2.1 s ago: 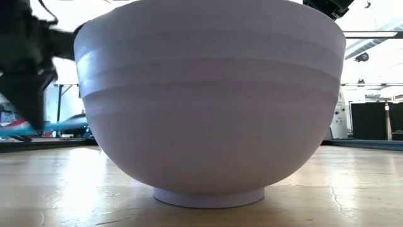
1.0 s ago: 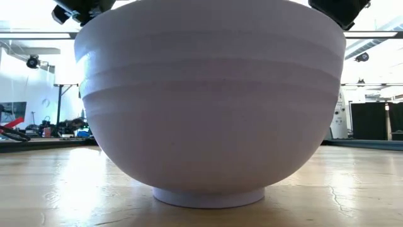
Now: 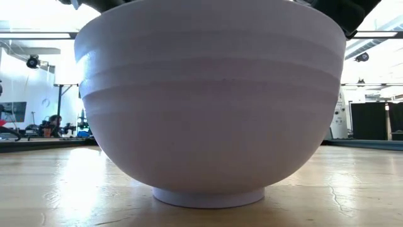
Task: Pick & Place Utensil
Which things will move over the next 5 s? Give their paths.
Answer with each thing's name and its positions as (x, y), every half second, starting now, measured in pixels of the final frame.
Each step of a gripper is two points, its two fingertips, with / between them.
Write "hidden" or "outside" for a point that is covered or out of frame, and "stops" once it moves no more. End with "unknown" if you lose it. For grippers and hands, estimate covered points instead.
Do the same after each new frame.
left gripper: (157, 57)/(160, 57) (157, 71)/(160, 71) (157, 87)/(160, 87) (157, 96)/(160, 96) (157, 98)/(160, 98) (157, 100)/(160, 100) (157, 100)/(160, 100) (157, 100)/(160, 100) (155, 101)/(164, 98) (150, 96)/(165, 92) (146, 83)/(162, 79)

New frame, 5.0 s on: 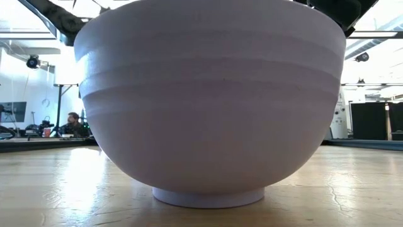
pink bowl: (210, 98) (210, 98) (210, 98) (210, 98) (210, 98) (210, 98) (210, 98) (210, 98) (213, 96) (237, 96) (256, 94)
left gripper: (146, 83)/(162, 79) (140, 70)/(149, 64) (134, 56)/(135, 49) (127, 47)/(119, 39) (115, 55)/(91, 49) (112, 52)/(87, 45) (111, 51)/(85, 44) stops
right gripper: (258, 57)/(277, 57) (256, 51)/(277, 52) (254, 45)/(277, 48) (253, 41)/(279, 45) (258, 41)/(286, 47) (268, 50)/(296, 60) (270, 61)/(296, 70) (273, 66)/(292, 73) (279, 69)/(287, 72) (295, 69)/(301, 71) (308, 68)/(314, 71)

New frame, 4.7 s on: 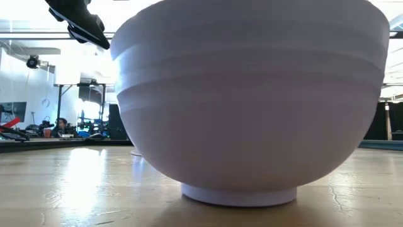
pink bowl: (249, 95) (260, 94) (244, 92) (228, 91) (212, 90) (212, 100) (218, 123) (221, 128) stops
right gripper: (302, 68)/(309, 71) (312, 68)/(318, 71) (289, 72)/(295, 74) (266, 77)/(271, 78) (243, 81)/(248, 82) (239, 95)/(244, 96) (244, 119)/(248, 120) (244, 123)/(248, 124) (244, 125)/(250, 126) (242, 125)/(254, 126) (239, 124)/(258, 123)

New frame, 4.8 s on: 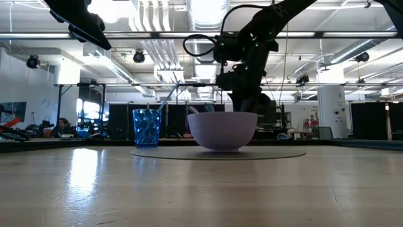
left gripper: (110, 49)/(84, 42) (110, 49)/(84, 42) (110, 48)/(85, 41) (111, 45)/(85, 40) (112, 42)/(86, 38) (105, 43)/(85, 48) (99, 44)/(83, 58) (92, 45)/(82, 68) (81, 37)/(80, 70) (75, 30)/(78, 69) (81, 30)/(79, 68)
right gripper: (240, 125)/(257, 125) (239, 124)/(260, 121) (239, 119)/(264, 114) (242, 102)/(270, 92) (246, 84)/(276, 70) (262, 61)/(288, 64) (279, 37)/(299, 58) (295, 14)/(311, 52) (312, 27)/(321, 64) (327, 25)/(330, 65) (328, 33)/(333, 70)

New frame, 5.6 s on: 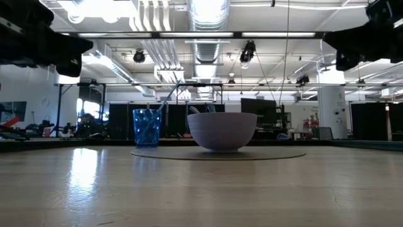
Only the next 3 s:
right gripper: (322, 38)/(338, 71) (321, 45)/(339, 75) (319, 53)/(340, 79) stops

